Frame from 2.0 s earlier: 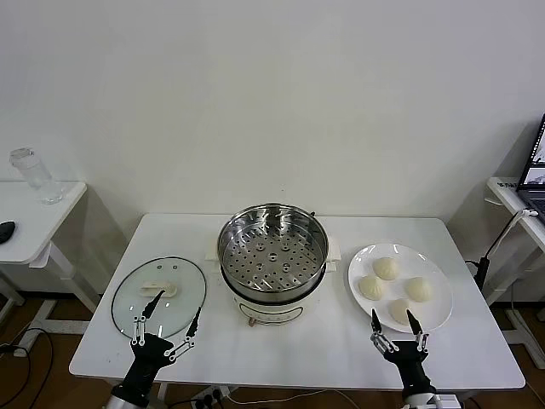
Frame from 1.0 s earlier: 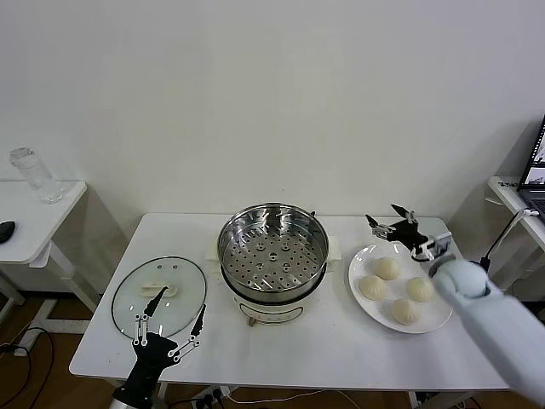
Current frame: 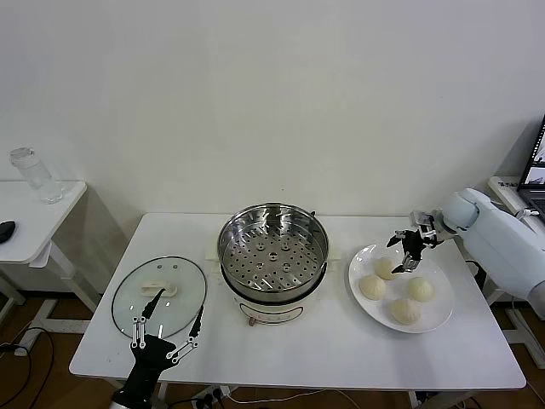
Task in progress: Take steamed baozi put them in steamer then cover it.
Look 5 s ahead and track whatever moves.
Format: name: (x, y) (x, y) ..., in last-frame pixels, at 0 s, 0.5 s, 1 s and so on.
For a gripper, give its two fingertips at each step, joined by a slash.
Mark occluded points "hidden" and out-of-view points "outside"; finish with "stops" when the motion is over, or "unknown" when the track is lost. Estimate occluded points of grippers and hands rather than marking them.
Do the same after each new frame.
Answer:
white baozi: (387, 268) (387, 268) (386, 267) (375, 241) (342, 206) (300, 209) (281, 228) (271, 235) stops
robot's left gripper: (161, 292)/(202, 309) (159, 293)/(200, 311) (157, 294)/(199, 311) (156, 292)/(198, 308) (159, 290)/(201, 307) (157, 289)/(200, 307) (154, 288)/(197, 305) stops
robot's right gripper: (393, 249)/(398, 276) (390, 256)/(397, 281) (388, 259)/(395, 280) (377, 228)/(388, 249) (325, 186)/(347, 202) (288, 212)/(314, 218) (271, 228)/(296, 232) (261, 233)/(289, 238) (282, 209)/(310, 224) (364, 213)/(380, 240) (381, 258)/(392, 285)

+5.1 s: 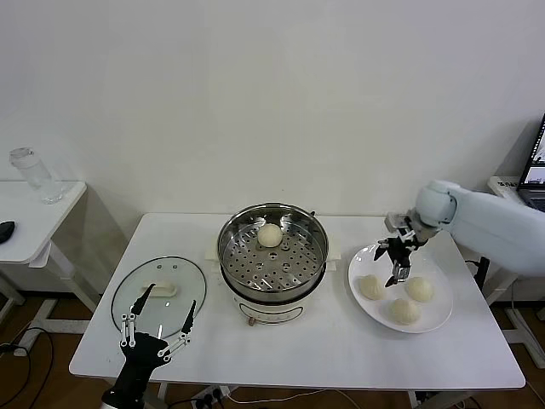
white baozi: (372, 287) (372, 287) (370, 287) (373, 260) (340, 239) (283, 235) (256, 248) (244, 259) stops
robot's right gripper: (380, 263)/(391, 290) (373, 273)/(382, 300) (371, 278)/(379, 301) (375, 253)/(384, 273) (338, 204)/(349, 225) (276, 224)/(287, 243) (247, 244)/(256, 264) (241, 245)/(254, 271) (281, 217)/(296, 244) (385, 227)/(401, 255) (408, 277)/(424, 306)

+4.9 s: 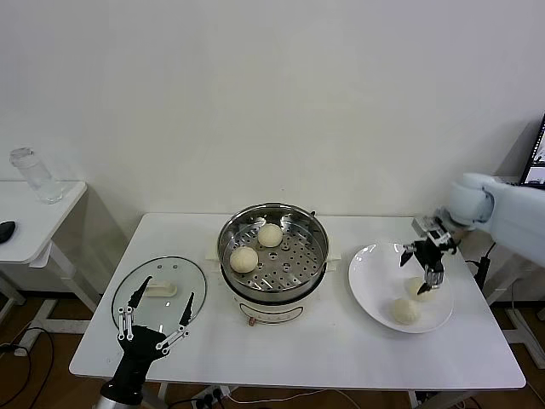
white baozi: (405, 311) (405, 311) (405, 311) (401, 296) (360, 248) (311, 235) (296, 253) (282, 270) (276, 276) stops
robot's right gripper: (408, 270)/(424, 299) (405, 293)/(420, 322) (404, 299)/(417, 326) (402, 289)/(414, 311) (350, 219)/(370, 238) (290, 237)/(316, 245) (272, 266)/(299, 266) (267, 279)/(296, 276) (268, 263)/(301, 262) (336, 212)/(359, 238) (413, 239)/(425, 268)

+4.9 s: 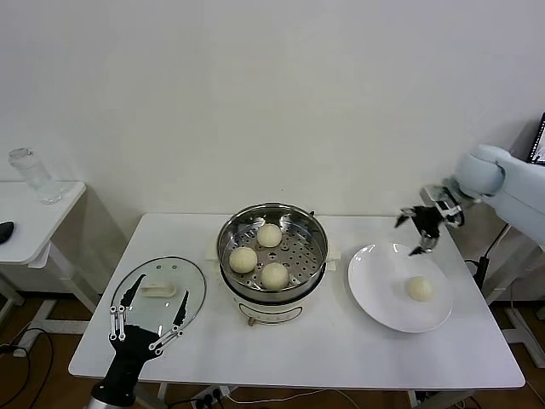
white baozi: (419, 289) (419, 289) (419, 289) (414, 277) (385, 240) (334, 222) (306, 234) (298, 246) (300, 251) stops
robot's left gripper: (141, 278)/(187, 296) (137, 281)/(183, 298) (136, 283)/(181, 299) (133, 282)/(179, 298) (136, 280)/(182, 297) (138, 278)/(183, 295) (137, 276)/(182, 294) (137, 277)/(182, 294) (136, 276)/(181, 294) (131, 270)/(177, 285) (125, 260)/(169, 275)
robot's right gripper: (405, 231)/(418, 260) (423, 263)/(432, 291) (422, 276)/(430, 303) (419, 275)/(426, 297) (391, 224)/(400, 246) (328, 208)/(339, 230) (305, 226)/(317, 246) (300, 237)/(312, 257) (298, 235)/(313, 260) (286, 208)/(297, 238) (306, 131)/(288, 163)

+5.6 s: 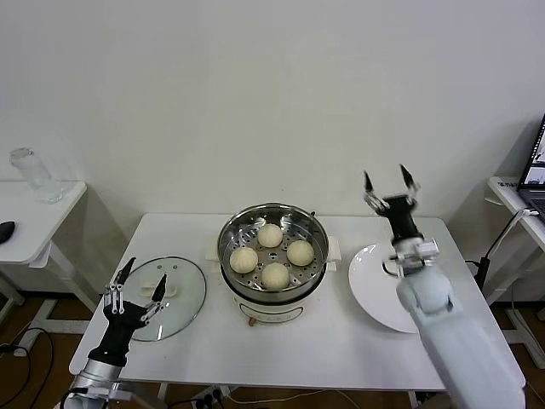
glass lid with white handle: (159, 298) (159, 298) (159, 298) (159, 298) (159, 298) (159, 298) (158, 296) (167, 269) (178, 236) (224, 228) (264, 236)
robot's left gripper: (133, 260)/(166, 277) (144, 286)/(164, 304) (146, 285)/(160, 303) (147, 277)/(160, 294) (149, 268)/(160, 285) (151, 268)/(159, 283) (155, 274)/(156, 278) (131, 255)/(133, 258) (132, 205)/(135, 207) (213, 197)/(215, 200) (257, 206)/(259, 210)
robot's right gripper: (410, 173)/(374, 178) (437, 241)/(400, 238) (437, 264)/(401, 259) (434, 272)/(398, 268) (435, 274)/(398, 270) (436, 272)/(400, 268) (437, 269)/(400, 266) (433, 266)/(396, 263) (426, 265)/(390, 262) (426, 266)/(390, 263) (428, 270)/(392, 266)

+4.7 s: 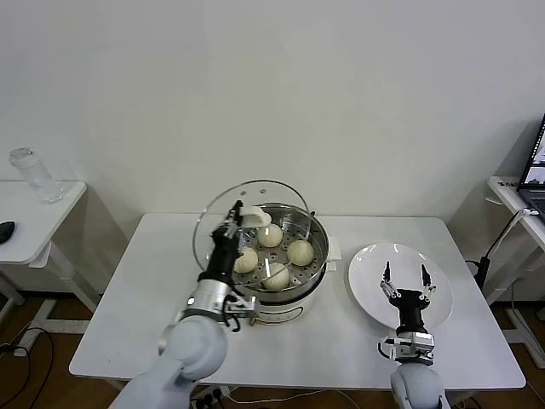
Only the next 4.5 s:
glass lid with white handle: (252, 232) (272, 239) (273, 245) stops
robot's left gripper: (237, 201)/(239, 205) (265, 209)/(266, 212) (270, 214)/(271, 217) (272, 216)/(272, 219) (272, 217)/(272, 220) (270, 216)/(270, 222) (265, 210)/(267, 231) (245, 208)/(256, 235) (179, 207)/(211, 229) (141, 230)/(179, 243)
robot's right gripper: (426, 268)/(391, 264) (427, 270)/(392, 266) (426, 271)/(391, 268) (427, 271)/(392, 268) (427, 270)/(392, 267) (428, 269)/(393, 265) (429, 267)/(394, 264) (426, 268)/(391, 265) (419, 274)/(386, 269) (418, 279)/(385, 274)

